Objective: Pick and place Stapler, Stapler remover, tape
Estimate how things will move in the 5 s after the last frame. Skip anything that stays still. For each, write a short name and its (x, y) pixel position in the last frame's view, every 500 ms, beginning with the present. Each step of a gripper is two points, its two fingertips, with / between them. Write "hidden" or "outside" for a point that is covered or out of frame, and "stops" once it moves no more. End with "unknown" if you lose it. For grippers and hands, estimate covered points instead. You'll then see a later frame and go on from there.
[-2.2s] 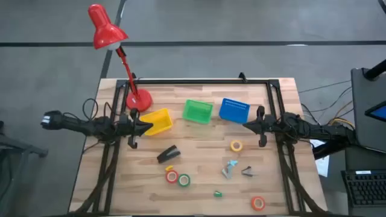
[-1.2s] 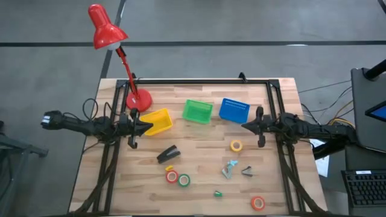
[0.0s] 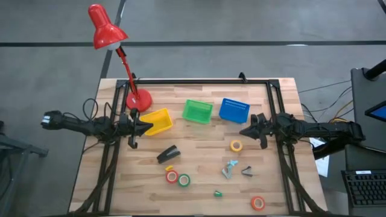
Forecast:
yellow tape roll: (236, 146) (236, 146) (236, 146) (236, 146) (237, 146) (236, 145) (232, 137) (230, 122) (232, 114) (236, 111) (238, 110)
robot's right gripper: (239, 133)/(239, 133) (238, 142)/(237, 141) (236, 150)/(237, 145) (235, 154)/(236, 148) (236, 152)/(236, 148) (235, 151)/(235, 150) (229, 141)/(230, 140) (228, 126)/(228, 124) (230, 118)/(231, 117) (234, 113)/(235, 112) (235, 113)/(236, 112)

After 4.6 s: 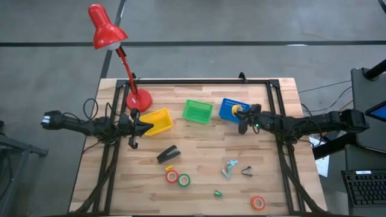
robot's right gripper: (234, 113)/(235, 113) (234, 113)/(235, 112) (233, 115)/(234, 114) (230, 115)/(233, 113) (228, 118)/(231, 115) (235, 150)/(234, 146) (250, 182)/(249, 177) (258, 195)/(258, 190) (261, 200)/(261, 195) (260, 200)/(260, 195) (260, 196)/(260, 195)

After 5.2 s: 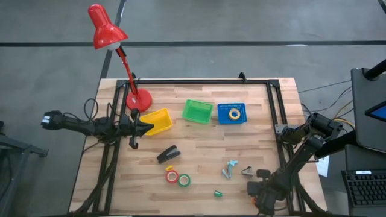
orange tape roll: (258, 200) (248, 175) (238, 150) (234, 125) (236, 110) stops
robot's right gripper: (259, 196)/(259, 194) (252, 183)/(252, 181) (238, 151)/(239, 150) (236, 120)/(237, 119) (240, 106)/(241, 105) (238, 110)/(239, 109) (238, 110)/(238, 109) (237, 110)/(239, 106) (236, 115)/(239, 111) (228, 139)/(230, 135) (229, 163)/(229, 160)

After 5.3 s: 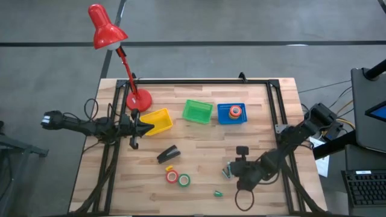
light blue staple remover: (232, 163) (232, 163) (232, 163) (232, 163) (231, 163) (230, 163) (228, 161) (225, 158) (218, 148) (210, 131) (205, 116)
robot's right gripper: (231, 169)/(231, 166) (234, 168)/(234, 164) (234, 167)/(234, 164) (233, 168)/(233, 166) (231, 167)/(231, 165) (231, 165)/(231, 165) (230, 162)/(230, 162) (227, 158)/(227, 158) (219, 147)/(219, 147) (211, 130)/(211, 130) (206, 113)/(206, 113)

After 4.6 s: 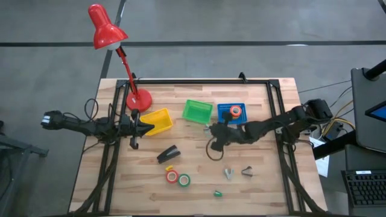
light blue staple remover: (208, 128) (204, 113) (203, 110) (203, 110) (203, 110) (201, 111) stops
robot's right gripper: (210, 127)/(210, 127) (205, 112)/(205, 112) (205, 109)/(205, 109) (204, 110)/(204, 110) (204, 110)/(204, 110) (204, 111)/(204, 110) (203, 114)/(204, 111) (211, 137)/(212, 135) (225, 160)/(225, 158) (232, 173)/(233, 171) (234, 174)/(235, 171)

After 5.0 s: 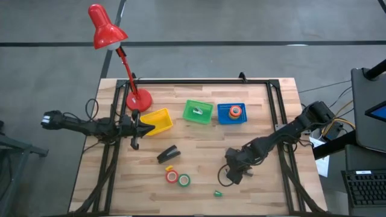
grey-teal staple remover: (229, 174) (228, 174) (228, 174) (227, 174) (227, 174) (226, 173) (221, 164) (216, 150) (211, 133) (206, 115) (203, 109)
robot's right gripper: (234, 174)/(235, 171) (232, 174)/(233, 172) (230, 174)/(232, 172) (230, 174)/(231, 172) (229, 173)/(230, 172) (227, 170)/(227, 170) (220, 163)/(220, 163) (209, 138)/(209, 138) (208, 108)/(208, 108) stops

